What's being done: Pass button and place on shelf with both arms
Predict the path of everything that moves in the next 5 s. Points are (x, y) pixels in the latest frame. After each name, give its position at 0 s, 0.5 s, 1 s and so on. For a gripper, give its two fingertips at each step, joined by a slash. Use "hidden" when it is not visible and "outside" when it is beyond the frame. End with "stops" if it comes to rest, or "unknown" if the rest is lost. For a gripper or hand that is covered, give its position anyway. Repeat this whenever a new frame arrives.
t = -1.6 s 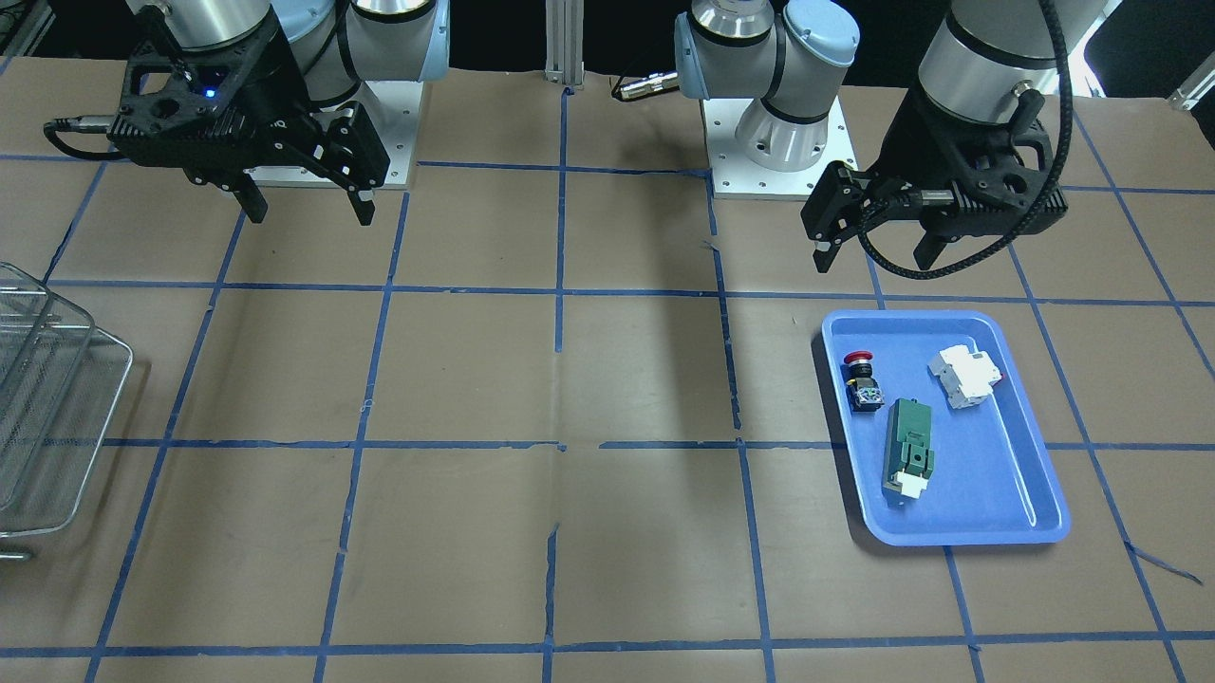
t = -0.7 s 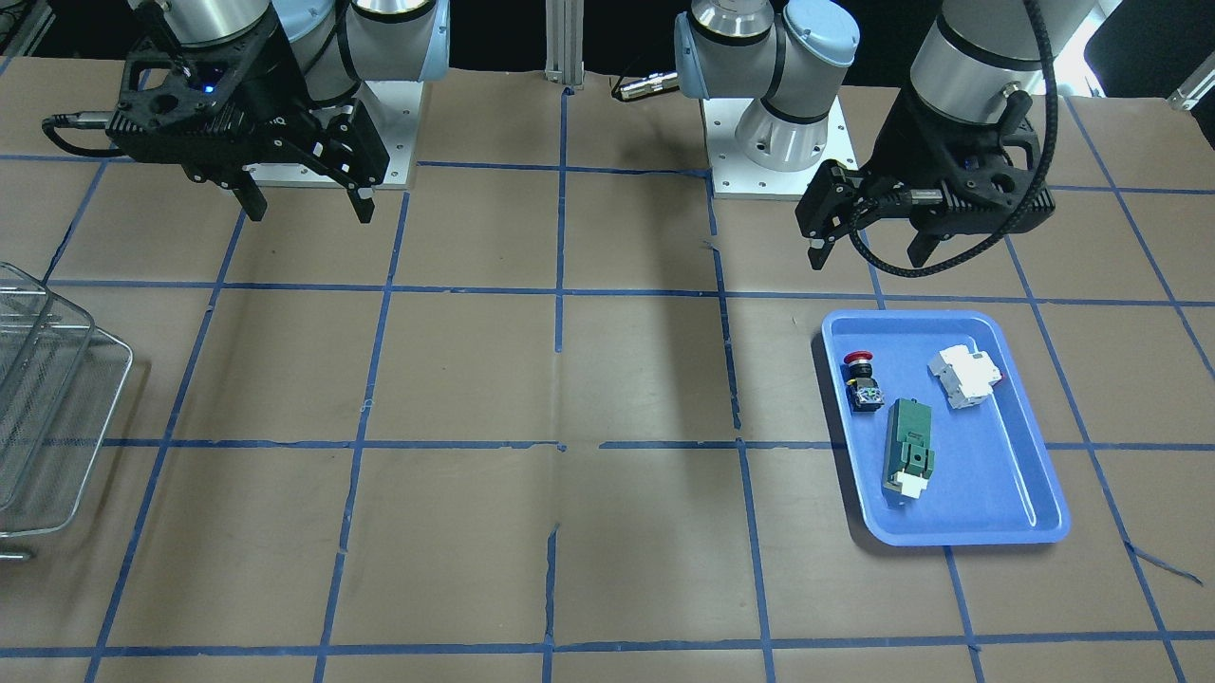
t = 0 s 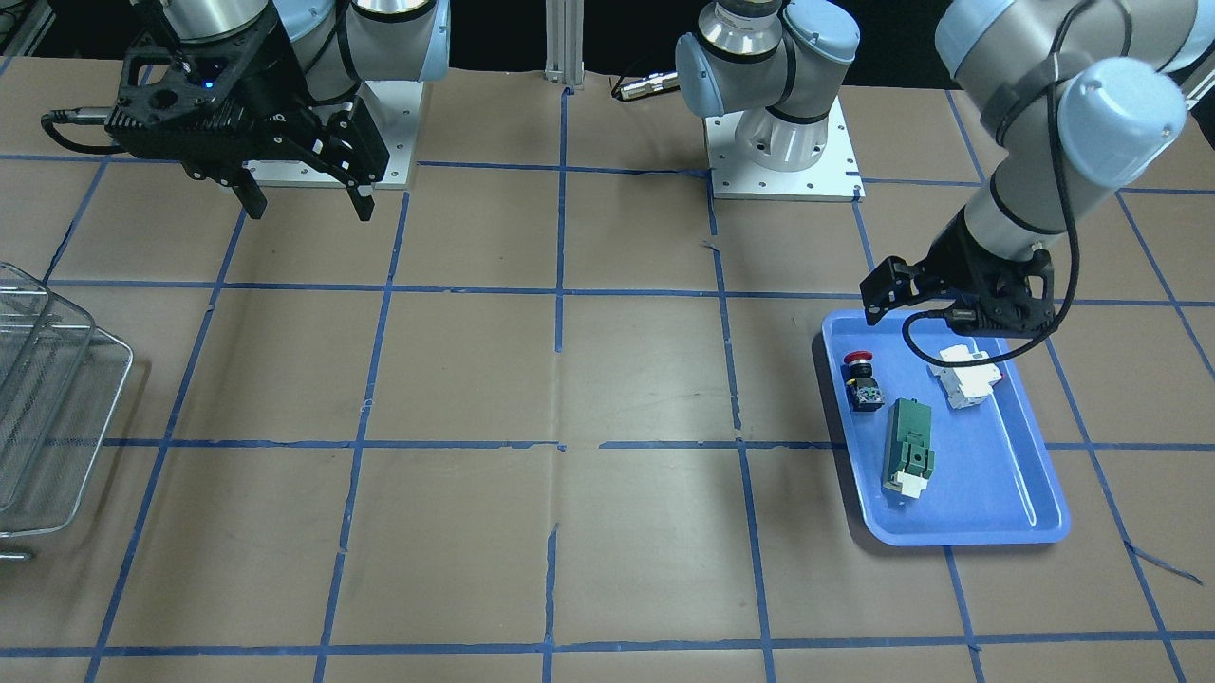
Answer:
red-capped black push button: (862, 381) (862, 381) (862, 381) (862, 381) (862, 381) (865, 382) (879, 383) (847, 364) (761, 322) (665, 276) (625, 256)
robot's left gripper: (943, 320)/(870, 319) (923, 358)/(858, 354) (920, 373)/(859, 369) (913, 374)/(855, 372) (904, 370)/(848, 368) (890, 371)/(852, 369) (888, 375)/(867, 374) (863, 356)/(840, 352) (761, 309)/(736, 302) (663, 269)/(638, 257) (644, 262)/(626, 243)

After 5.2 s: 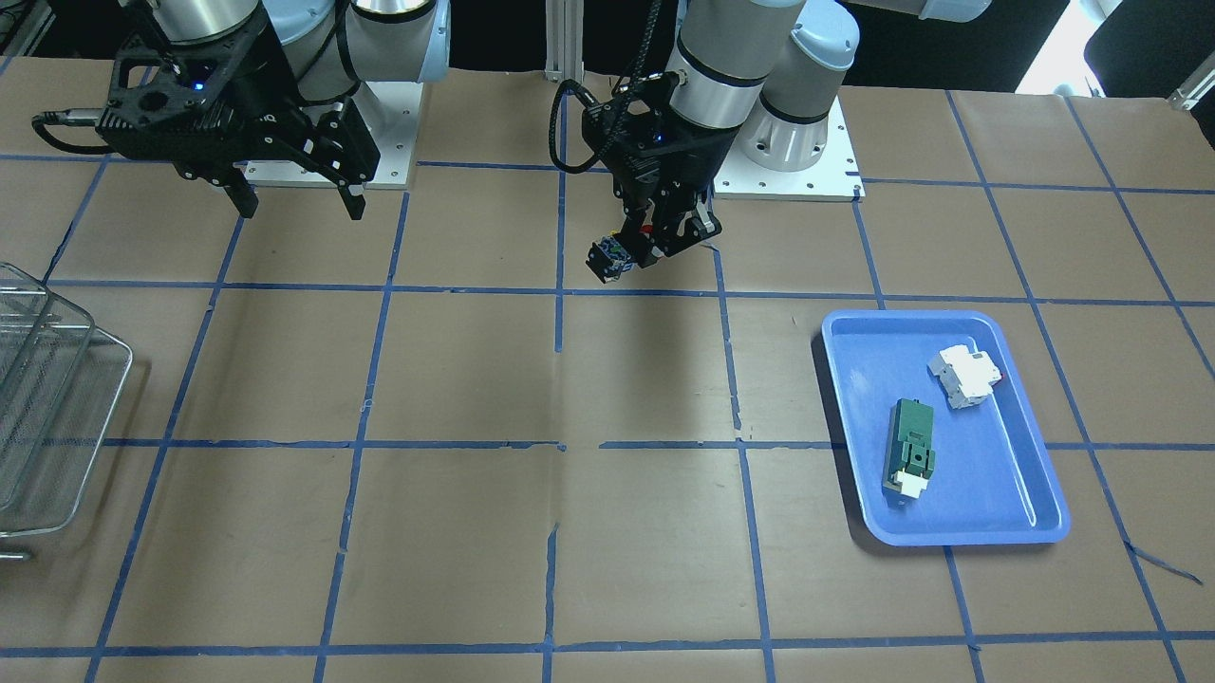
red-capped black push button: (621, 252) (601, 246) (581, 241) stops
robot's left gripper: (643, 265)/(626, 244) (626, 261)/(612, 238) (603, 256)/(591, 233) (598, 259)/(585, 236) (590, 257)/(578, 234) stops
robot's right gripper: (354, 216)/(255, 214) (298, 226)/(208, 224) (372, 204)/(302, 212) (470, 214)/(413, 231) (508, 247)/(464, 257) (538, 243)/(496, 264) (548, 231)/(506, 267) (562, 224)/(521, 264) (566, 219)/(528, 261) (570, 217)/(542, 248) (570, 217)/(550, 239)

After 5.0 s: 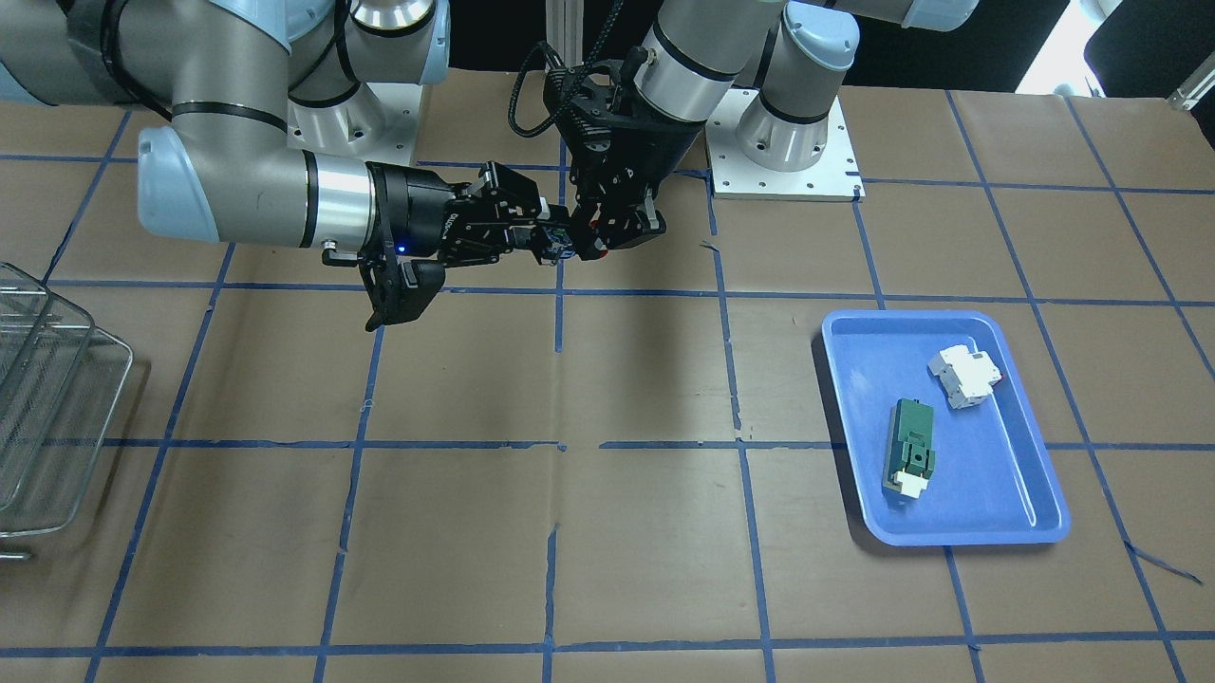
red-capped black push button: (571, 237) (574, 237) (576, 237) (533, 255) (465, 283) hidden hidden hidden hidden hidden hidden
robot's left gripper: (585, 258)/(573, 235) (585, 258)/(572, 235) (591, 267)/(568, 226) (607, 271)/(569, 206) (649, 263)/(603, 199) (723, 252)/(661, 193) (783, 253)/(705, 213) (843, 243)/(754, 219) (863, 234)/(775, 225) (875, 245)/(785, 239) (877, 255)/(785, 246)
robot's right gripper: (570, 217)/(550, 240) (569, 217)/(553, 235) (569, 212)/(554, 229) (547, 221)/(532, 239) (368, 283)/(349, 296) (75, 322)/(43, 324) outside outside outside outside outside

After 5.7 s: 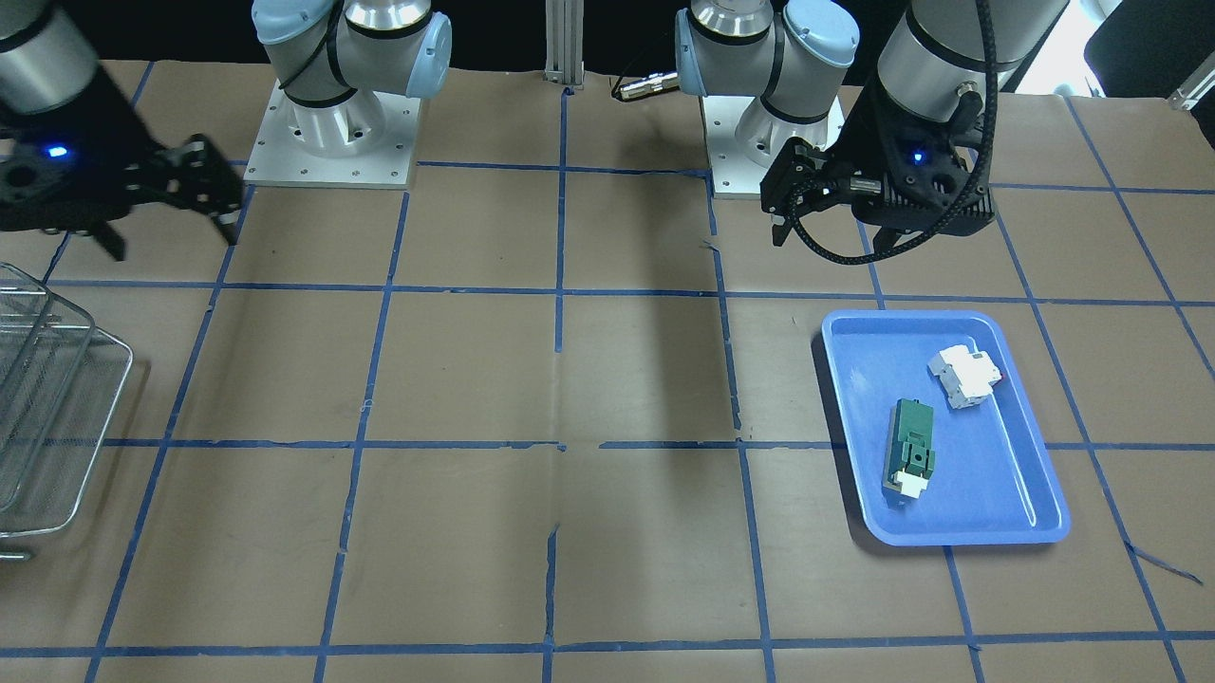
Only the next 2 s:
robot's left gripper: (873, 252)/(780, 242) (871, 248)/(779, 237) (872, 248)/(780, 237) (874, 238)/(781, 228) (879, 218)/(785, 209)
robot's right gripper: (230, 241)/(126, 254) (330, 204)/(229, 217) (331, 170)/(233, 171) (317, 169)/(219, 161) (317, 169)/(218, 162)

